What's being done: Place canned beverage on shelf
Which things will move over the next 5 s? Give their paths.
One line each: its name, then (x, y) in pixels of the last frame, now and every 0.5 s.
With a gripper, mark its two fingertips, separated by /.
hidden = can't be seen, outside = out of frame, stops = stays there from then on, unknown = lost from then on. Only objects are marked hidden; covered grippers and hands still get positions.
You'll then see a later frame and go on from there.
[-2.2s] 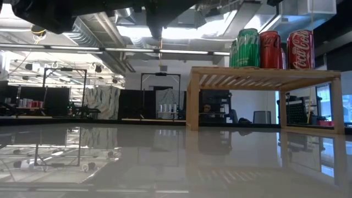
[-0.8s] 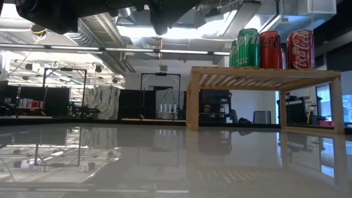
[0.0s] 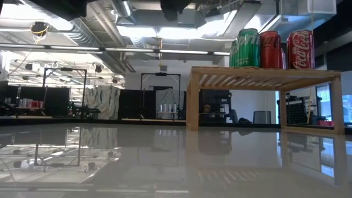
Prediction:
silver Diet Coke can: hidden hidden hidden (202, 18) (193, 43) (185, 59) (179, 71) (182, 79) (191, 79) (190, 83) (184, 92)
robot's left gripper: outside outside (198, 2)/outside (190, 18)/(197, 5) (182, 46)/(188, 39) (176, 26)/(177, 13) (162, 59)/(158, 46) (171, 74)/(166, 63) (187, 69)/(185, 57) (198, 65)/(199, 53) (182, 82)/(177, 76)
robot's right gripper: outside outside outside outside outside outside (252, 21)/(239, 38) (225, 85)/(221, 87) (221, 107)/(220, 107) (220, 107)/(220, 107) (223, 78)/(216, 83)

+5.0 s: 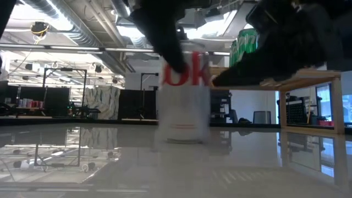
silver Diet Coke can: (184, 92) (190, 91) (193, 91) (193, 91) (193, 91) (194, 90) (195, 90) (195, 35) (210, 14) (213, 31) (211, 45)
robot's left gripper: (182, 82)/(177, 76) (191, 78)/(187, 68) (192, 79)/(185, 57) (196, 51)/(191, 30) (163, 65)/(149, 58) (184, 87)/(178, 84) (187, 85)/(182, 82) (186, 82)/(182, 78) (184, 84)/(178, 80) stops
robot's right gripper: (223, 78)/(216, 83) (224, 68)/(213, 80) (224, 69)/(213, 79) (224, 69)/(212, 79) (234, 13)/(216, 46) (186, 42)/(184, 62) (186, 65)/(186, 80) (191, 12)/(187, 30) outside (209, 21)/(214, 27) (206, 33)/(210, 39)

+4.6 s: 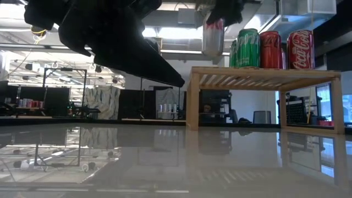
silver Diet Coke can: (213, 36) (210, 47) (211, 52) stops
robot's left gripper: (184, 83)/(179, 80) (184, 83)/(179, 80) (184, 83)/(179, 80) (184, 83)/(179, 80) (189, 75)/(185, 67) (124, 31)/(109, 0) outside outside outside outside outside
robot's right gripper: (208, 24)/(213, 30) (205, 36)/(209, 41) (205, 45)/(209, 49) (208, 40)/(212, 44) outside/(216, 7) outside outside outside outside outside outside

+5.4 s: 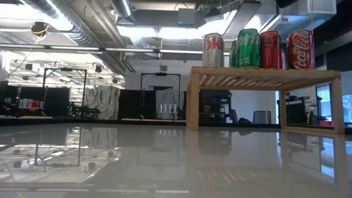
silver Diet Coke can: hidden hidden (2, 69) (86, 41) (168, 53) (182, 72) (183, 88) (186, 91) stops
robot's left gripper: outside outside outside (81, 39)/outside (172, 43)/(171, 17) (180, 78)/(179, 58) (186, 74)/(187, 53) (184, 67)/(187, 41) (140, 57)/(126, 34) (143, 115)/(127, 111) (170, 96)/(163, 87)
robot's right gripper: outside outside outside outside/(313, 47) outside/(305, 72) (296, 65)/(277, 77) (284, 72)/(269, 81) (284, 72)/(268, 80) (277, 37)/(258, 56) (235, 23)/(222, 51) (189, 27)/(186, 54)

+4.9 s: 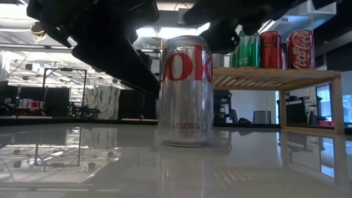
silver Diet Coke can: (186, 91) (186, 91) (188, 91) (215, 23) (220, 15) (220, 39) (219, 45) stops
robot's left gripper: (167, 99)/(158, 91) (180, 89)/(179, 78) (180, 87)/(178, 75) (177, 88)/(172, 76) stops
robot's right gripper: (190, 23)/(187, 51) (183, 48)/(182, 70) (178, 51)/(179, 64) outside/(207, 7) outside (213, 21)/(219, 26) (212, 29)/(218, 34) (212, 29)/(218, 34) (213, 30)/(218, 36) (213, 31)/(218, 37) (213, 24)/(219, 32)

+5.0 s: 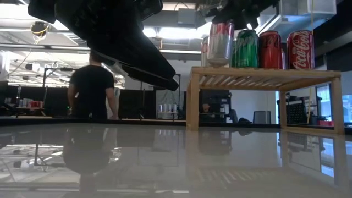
robot's left gripper: (177, 87)/(174, 76) (178, 87)/(174, 75) (178, 87)/(174, 75) (178, 87)/(172, 75) (177, 87)/(172, 74) (177, 87)/(172, 74) (177, 88)/(171, 74) (178, 86)/(172, 72) (179, 86)/(173, 70) (179, 86)/(173, 70) (179, 70)/(170, 49)
robot's right gripper: (213, 24)/(219, 32) (213, 28)/(220, 34) (213, 29)/(221, 34) (211, 27)/(220, 32) (208, 33)/(218, 38) (208, 33)/(218, 39) (208, 33)/(218, 39) (208, 33)/(218, 39) (207, 34)/(218, 41) (207, 22)/(217, 31) outside/(235, 3)

